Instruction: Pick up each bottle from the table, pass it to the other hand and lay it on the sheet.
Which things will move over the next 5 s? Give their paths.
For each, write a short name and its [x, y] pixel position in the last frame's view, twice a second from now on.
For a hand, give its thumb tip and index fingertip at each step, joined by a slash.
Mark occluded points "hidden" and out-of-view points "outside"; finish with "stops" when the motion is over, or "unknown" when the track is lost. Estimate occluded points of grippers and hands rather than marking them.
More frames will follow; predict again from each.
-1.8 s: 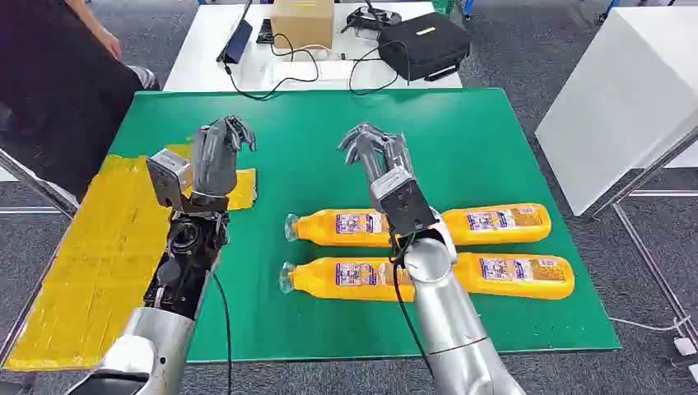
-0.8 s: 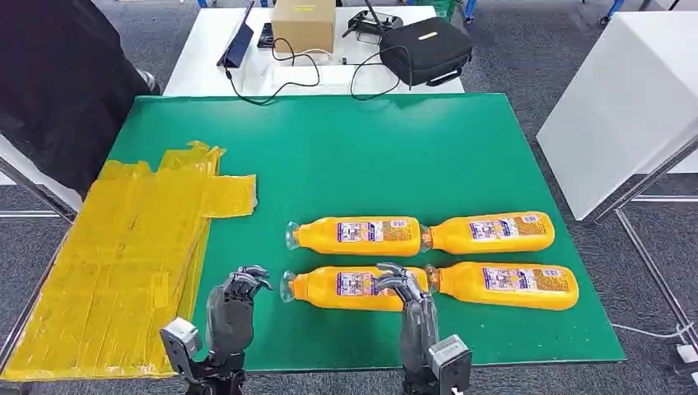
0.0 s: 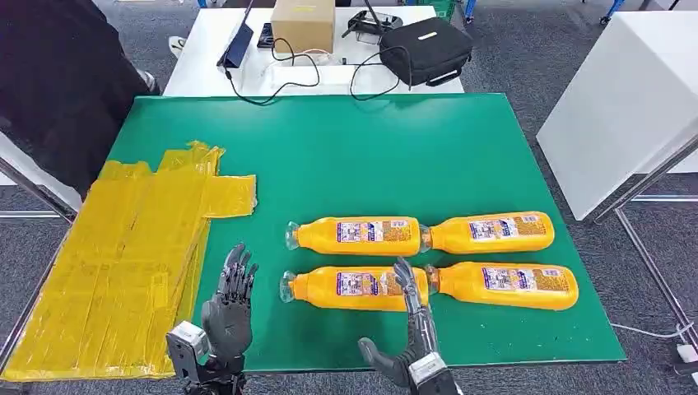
left robot hand: [240, 290]/[242, 244] [234, 288]/[250, 241] [227, 292]/[260, 240] [231, 291]/[264, 241] [234, 290]/[268, 241] [235, 290]/[267, 239] [239, 288]/[271, 238] [242, 286]/[275, 237] [254, 283]/[292, 229] stops
right robot hand: [363, 342]/[396, 264] [345, 355]/[353, 280] [337, 336]/[347, 268] [345, 326]/[355, 257] [352, 318]/[360, 249] [354, 321]/[357, 255] [358, 319]/[357, 256] [361, 318]/[357, 258] [360, 313]/[353, 255] [361, 314]/[353, 258] [360, 319]/[353, 262]

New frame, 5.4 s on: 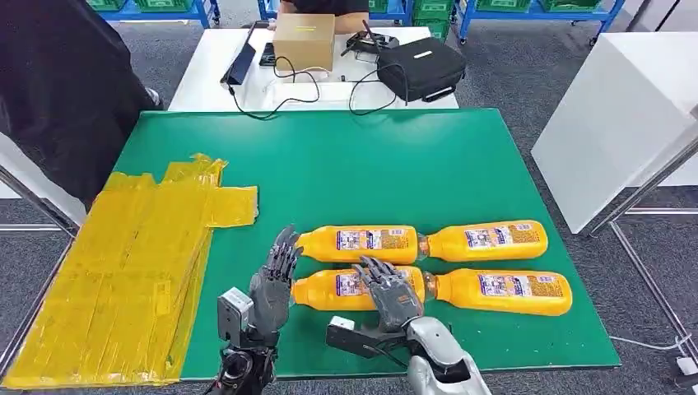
orange juice bottle: [353, 289] [356, 289] [360, 290] [361, 288] [368, 297] [377, 311] [376, 300] [364, 282] [348, 271] [337, 266] [329, 262]
left robot hand: [256, 276]/[291, 227] [258, 275]/[294, 225] [254, 268]/[290, 213] [248, 259]/[286, 200] [240, 267]/[271, 213] [224, 278]/[242, 231] [240, 287]/[239, 240] [270, 295]/[254, 244] [283, 299]/[265, 244] [286, 298]/[271, 246] [287, 297]/[275, 250]
right robot hand: [360, 323]/[352, 266] [362, 324]/[357, 267] [366, 318]/[361, 269] [367, 311]/[362, 268] [382, 325]/[372, 277] [393, 340]/[387, 289] [387, 328]/[389, 276] [378, 310]/[381, 258] [364, 302]/[369, 250] [352, 296]/[359, 245] [344, 292]/[352, 240]

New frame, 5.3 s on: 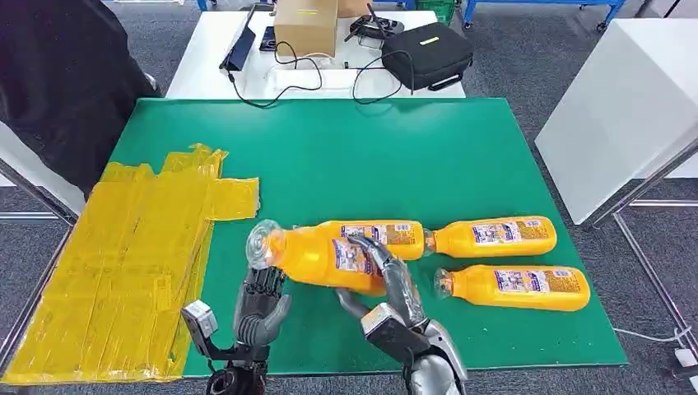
orange juice bottle: [325, 260] [318, 251] [288, 253] [254, 263] [222, 275] [201, 295] [196, 295] [173, 277] [156, 243] [191, 251] [188, 268]
left robot hand: [287, 297]/[277, 253] [292, 290]/[282, 244] [293, 287]/[282, 242] [274, 286]/[265, 241] [252, 286]/[244, 241] [244, 294]/[230, 254] [240, 293]/[227, 262] [218, 270]/[199, 246] [191, 243]/[156, 213] [201, 269]/[195, 221] [203, 278]/[197, 244]
right robot hand: [339, 289]/[348, 237] [336, 280]/[342, 229] [314, 283]/[313, 232] [286, 292]/[281, 243] [258, 302]/[252, 254] [238, 321]/[231, 272] [235, 339]/[224, 271] [238, 338]/[239, 262] [276, 298]/[280, 223] [279, 286]/[279, 213] [270, 279]/[266, 208]

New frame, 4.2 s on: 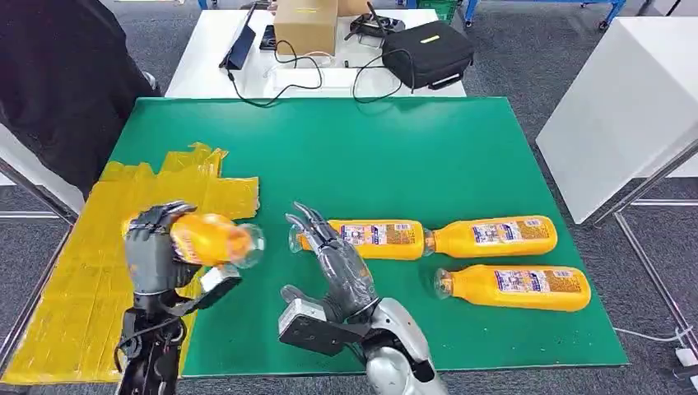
orange juice bottle: [193, 240] [190, 258] [188, 266] [191, 256] [186, 241] [170, 227] [154, 212] [167, 169] [188, 118] [208, 67] [208, 67]
orange juice bottle: [358, 239] [358, 239] [358, 239] [358, 239] [357, 239] [357, 238] [356, 237] [352, 236] [348, 235] stops
left robot hand: [200, 263]/[194, 207] [202, 273]/[196, 231] [204, 277]/[198, 239] [198, 264]/[181, 221] [181, 243]/[157, 198] [166, 229]/[163, 178] [151, 215]/[168, 158] [157, 210]/[179, 153] [167, 207]/[191, 152] [178, 205]/[203, 151] [174, 209]/[201, 155]
right robot hand: [285, 290]/[287, 216] [276, 283]/[274, 211] [270, 279]/[266, 210] [273, 283]/[270, 216] [291, 285]/[292, 221] [325, 276]/[332, 218] [359, 268]/[372, 216] [364, 264]/[376, 215] [362, 262]/[373, 216] stops
human hand: outside outside outside outside [68, 149]/[78, 182] [98, 162]/[102, 202] [128, 175]/[127, 221] [145, 158]/[148, 195] [159, 132]/[167, 157] [172, 107]/[187, 119] [123, 116]/[135, 128]

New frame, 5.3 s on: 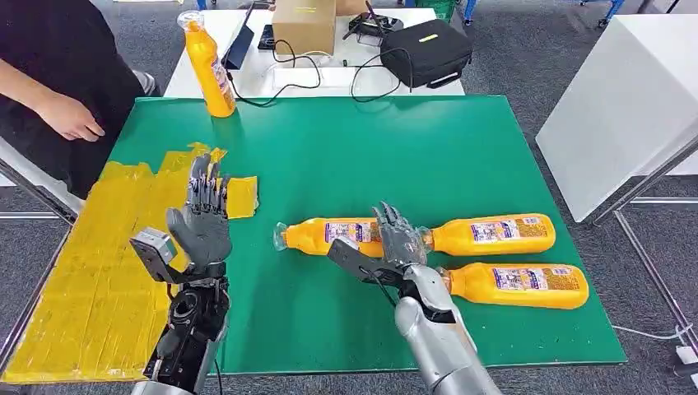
orange juice bottle: [342, 237] [342, 237] [342, 237] [343, 236] [344, 234] [343, 235] [340, 225] [344, 191] [336, 164] [312, 161] [290, 180]
left robot hand: [171, 211]/[200, 157] [184, 207]/[212, 156] [190, 206]/[216, 158] [188, 196]/[216, 147] [187, 184]/[217, 135] [185, 181]/[216, 134] [180, 182]/[213, 136] [176, 190]/[185, 148] [226, 213]/[248, 171] [253, 222]/[280, 183] [258, 221]/[276, 186]
right robot hand: [363, 255]/[373, 208] [370, 253]/[380, 206] [369, 251]/[376, 201] [361, 252]/[365, 211] [361, 258]/[369, 221] [360, 259]/[369, 227] [357, 254]/[370, 222] [353, 243]/[377, 201] [342, 222]/[370, 176] [322, 220]/[347, 172] [303, 240]/[325, 191]
human hand: [94, 121]/[104, 134] [26, 145]/[29, 165] [16, 158]/[26, 179] [35, 159]/[43, 174] [35, 165]/[41, 179] [45, 161]/[51, 175] [41, 163]/[47, 177] [42, 158]/[48, 172] stops

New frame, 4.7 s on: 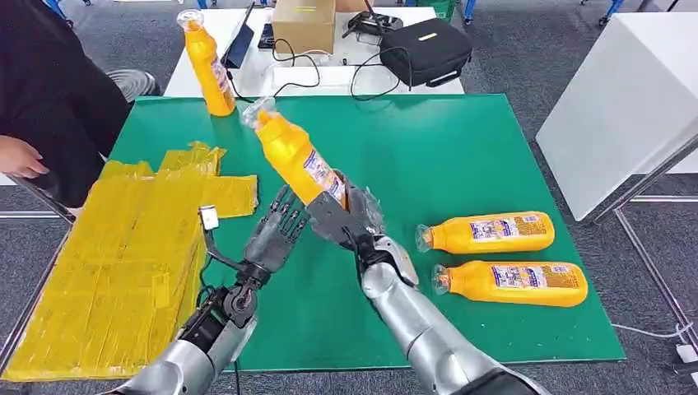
orange juice bottle: [301, 161] [282, 193] [263, 225] [264, 226] [236, 218] [179, 198] [179, 203] [188, 242] [192, 246] [195, 242] [183, 232]
left robot hand: [260, 224]/[287, 187] [257, 220]/[269, 185] [255, 216]/[252, 183] [260, 219]/[258, 191] [244, 213]/[233, 189] [208, 201]/[179, 172] [212, 224]/[201, 171] [224, 248]/[216, 209] [241, 251]/[227, 209] [258, 248]/[237, 198] [227, 249]/[206, 182]
right robot hand: [313, 222]/[337, 172] [297, 252]/[317, 203] [280, 282]/[298, 234] [282, 283]/[298, 231] [284, 272]/[299, 213] [297, 248]/[310, 176] [345, 244]/[351, 169] [364, 262]/[367, 186] [376, 274]/[377, 200] [386, 284]/[386, 212] [394, 307]/[402, 230]
human hand: [41, 157]/[48, 171] [43, 157]/[49, 171] [44, 156]/[49, 170] [45, 155]/[50, 168] [56, 148]/[61, 161] [77, 133]/[82, 148] [80, 133]/[84, 148] [61, 169]/[59, 185] [75, 189]/[75, 206] [99, 206]/[101, 222] [126, 212]/[124, 235]

